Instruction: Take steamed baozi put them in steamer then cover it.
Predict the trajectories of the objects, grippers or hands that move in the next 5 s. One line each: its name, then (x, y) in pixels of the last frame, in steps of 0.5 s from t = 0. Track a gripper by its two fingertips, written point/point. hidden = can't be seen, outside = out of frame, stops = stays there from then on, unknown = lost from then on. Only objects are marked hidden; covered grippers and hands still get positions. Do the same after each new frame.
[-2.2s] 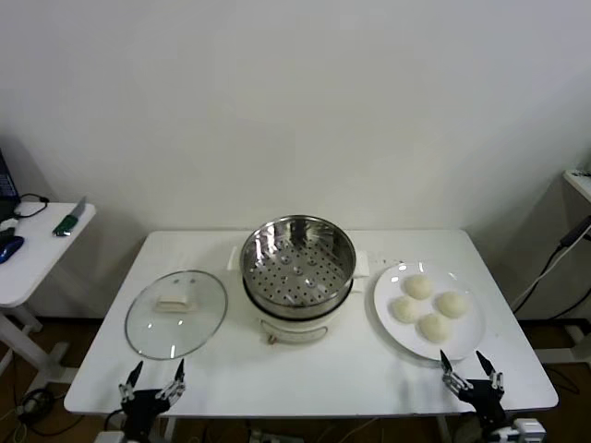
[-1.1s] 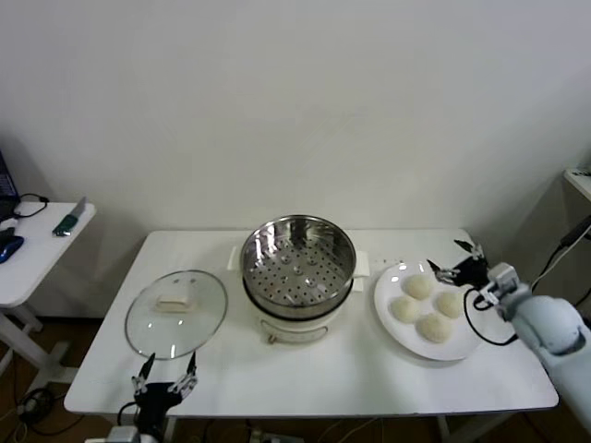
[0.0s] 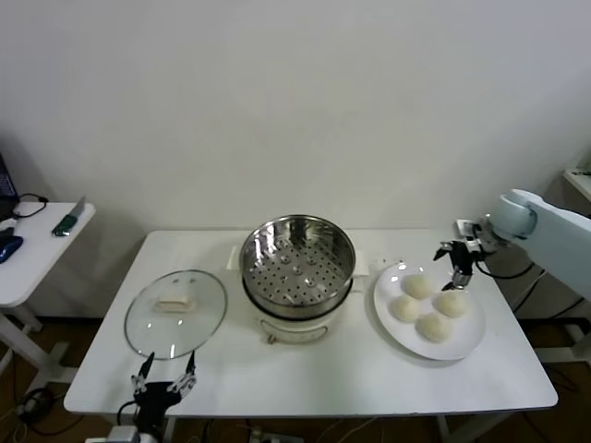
white baozi: (418, 287) (418, 287) (417, 286) (416, 286) (413, 284) (409, 273) (392, 234) (344, 224) (307, 244) (301, 246) (299, 246)
robot's left gripper: (152, 351)/(192, 349) (146, 354)/(185, 353) (147, 357)/(186, 356) (147, 357)/(186, 356) (146, 357)/(185, 355) (145, 358)/(183, 356) (140, 354)/(179, 353) (138, 351)/(178, 349) stops
robot's right gripper: (434, 260)/(442, 290) (423, 264)/(432, 291) (420, 269)/(429, 295) (418, 270)/(426, 296) (416, 273)/(424, 295) (412, 259)/(421, 280) (379, 214)/(397, 234) (318, 222)/(345, 235) (294, 241)/(321, 248) (291, 241)/(316, 248) (287, 236)/(317, 245)

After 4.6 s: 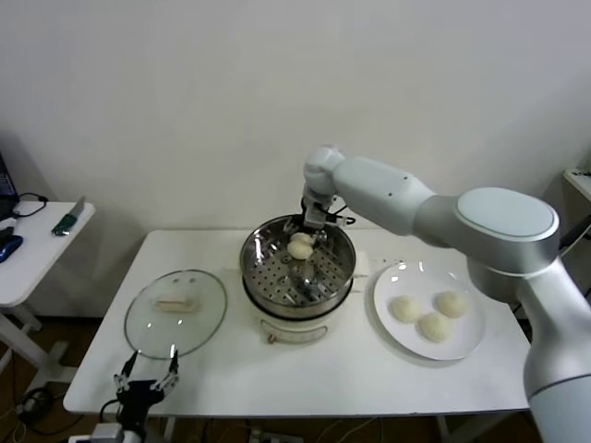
white baozi: (405, 309) (405, 309) (405, 309) (405, 309) (405, 309) (404, 309) (404, 309) (405, 301) (397, 286) (349, 262) (300, 237)
robot's right gripper: (291, 241)/(316, 248) (287, 233)/(318, 243) (339, 203)/(366, 224) (409, 235)/(424, 265) (414, 273)/(424, 304) (410, 288)/(417, 318) (406, 295)/(413, 325) (408, 293)/(413, 320) (405, 261)/(411, 287) (355, 203)/(362, 231) (292, 220)/(299, 248)

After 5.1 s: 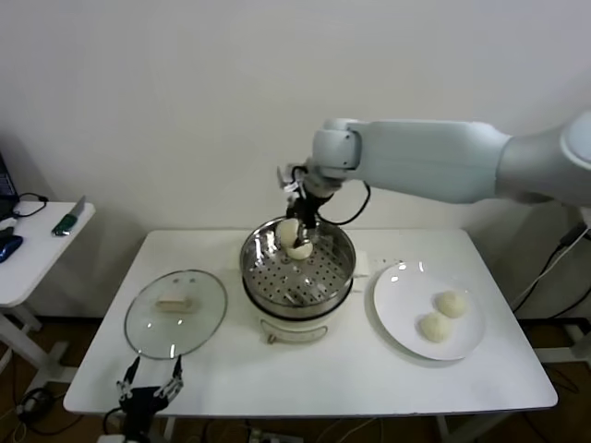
white baozi: (290, 233) (276, 256) (271, 267) stops
white baozi: (435, 328) (435, 328) (435, 328) (435, 328) (435, 328) (435, 328) (435, 328) (433, 327) (432, 324) (424, 296) (377, 238)
robot's right gripper: (286, 227)/(293, 255) (273, 250)/(279, 276) (271, 255)/(277, 281) (281, 237)/(288, 268) (361, 244)/(370, 275) (425, 278)/(437, 311) (441, 300)/(453, 333) (435, 310)/(445, 343) (436, 317)/(443, 341) (425, 284)/(434, 307) (361, 221)/(382, 240)

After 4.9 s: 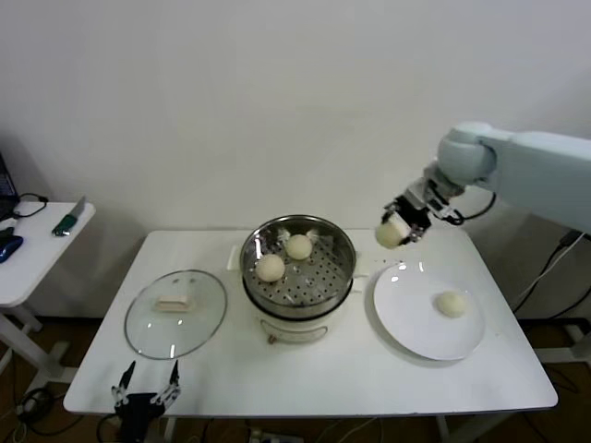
white baozi: (390, 234) (327, 255) (304, 282) (297, 292) stops
robot's right gripper: (378, 223)/(396, 244) (310, 249)/(336, 260) (293, 282)/(319, 289) (288, 292)/(313, 298) (285, 271)/(319, 283) (367, 226)/(396, 253) (444, 254)/(461, 286) (457, 274)/(471, 305) (452, 285)/(464, 315) (450, 289)/(460, 316) (451, 290)/(459, 314)

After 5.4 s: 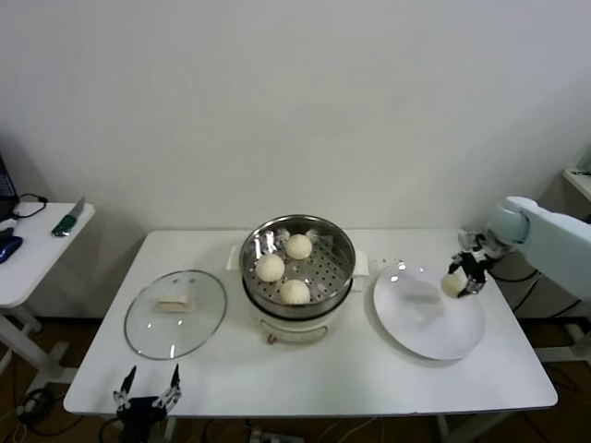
white baozi: (454, 284) (411, 239) (365, 240) (328, 253) (325, 266) (323, 270) stops
robot's left gripper: (134, 365)/(176, 362) (132, 362)/(174, 360) (126, 361)/(169, 358) (126, 362)/(169, 359) (126, 362)/(168, 358) (124, 361)/(166, 357) (127, 358)/(169, 355) (129, 350)/(171, 347) (127, 345)/(169, 343) (123, 343)/(166, 344) (105, 330)/(150, 335)
robot's right gripper: (451, 273)/(460, 296) (409, 223)/(420, 247) (352, 220)/(364, 245) (325, 243)/(337, 266) (322, 257)/(333, 279) (319, 253)/(332, 281) (317, 219)/(324, 251) (334, 163)/(320, 193) (411, 164)/(383, 186) (456, 212)/(422, 223) (473, 288)/(437, 293)

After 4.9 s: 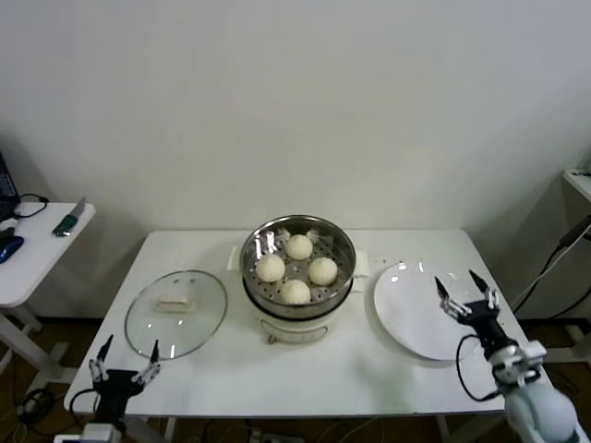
glass lid with white handle: (176, 315) (176, 315) (176, 315) (176, 315) (176, 315) (176, 315) (176, 312) (175, 308) (173, 293) (170, 274) (181, 263)
robot's left gripper: (113, 335)/(157, 338) (95, 309)/(136, 321) (126, 310)/(148, 327) (142, 303)/(158, 321) (155, 290)/(168, 308) (161, 283)/(172, 301) (166, 284)/(171, 293) (168, 286)/(169, 288) (157, 273)/(158, 275) (145, 250)/(146, 253) (173, 236)/(174, 239)
robot's right gripper: (471, 273)/(436, 279) (466, 324)/(430, 326) (457, 341)/(421, 342) (456, 345)/(419, 347) (455, 345)/(419, 347) (456, 346)/(419, 347) (455, 345)/(418, 346) (455, 344)/(418, 345) (457, 344)/(420, 346) (458, 344)/(420, 345) (453, 338)/(415, 341)

